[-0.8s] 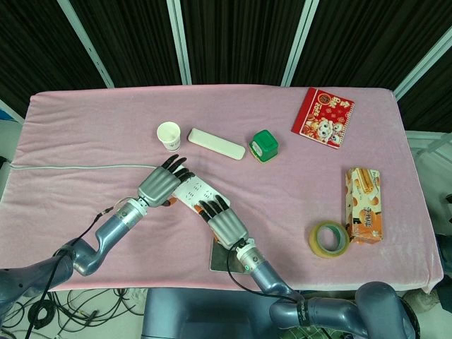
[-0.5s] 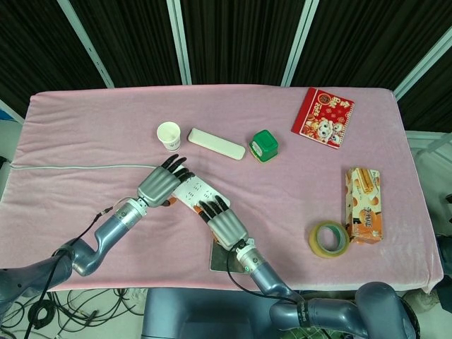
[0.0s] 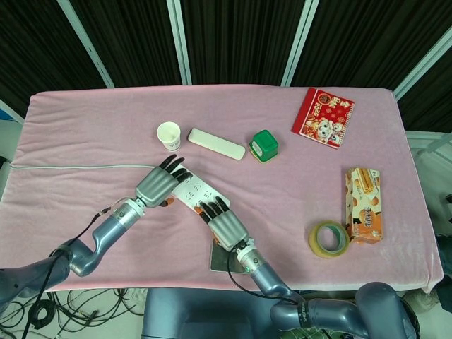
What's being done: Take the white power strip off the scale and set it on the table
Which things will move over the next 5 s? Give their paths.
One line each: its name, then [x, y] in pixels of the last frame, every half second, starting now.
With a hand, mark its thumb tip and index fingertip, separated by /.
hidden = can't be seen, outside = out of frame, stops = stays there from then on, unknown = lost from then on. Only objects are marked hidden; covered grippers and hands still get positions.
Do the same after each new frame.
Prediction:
left robot hand: [173, 198]/[192, 175] [170, 198]/[189, 175] [168, 198]/[188, 175] [170, 197]/[189, 177] [172, 196]/[191, 178] [173, 196]/[189, 179] [174, 196]/[188, 181] [174, 196]/[188, 181] [175, 194]/[188, 180] [176, 191]/[189, 177] [177, 188]/[191, 172]

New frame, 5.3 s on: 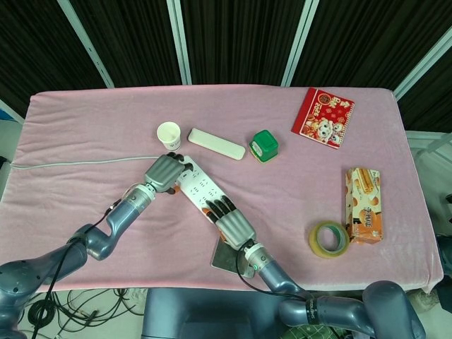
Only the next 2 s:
small white charger plug: [183, 175] [182, 174] [169, 172] [135, 197] [115, 218]
left robot hand: [179, 186]/[192, 169] [179, 186]/[191, 167] [167, 184]/[178, 164] [132, 208]/[144, 188] [111, 228]/[124, 208]
right robot hand: [220, 231]/[203, 208] [220, 231]/[203, 209] [232, 216]/[217, 195] [278, 196]/[268, 173] [321, 199]/[314, 171]

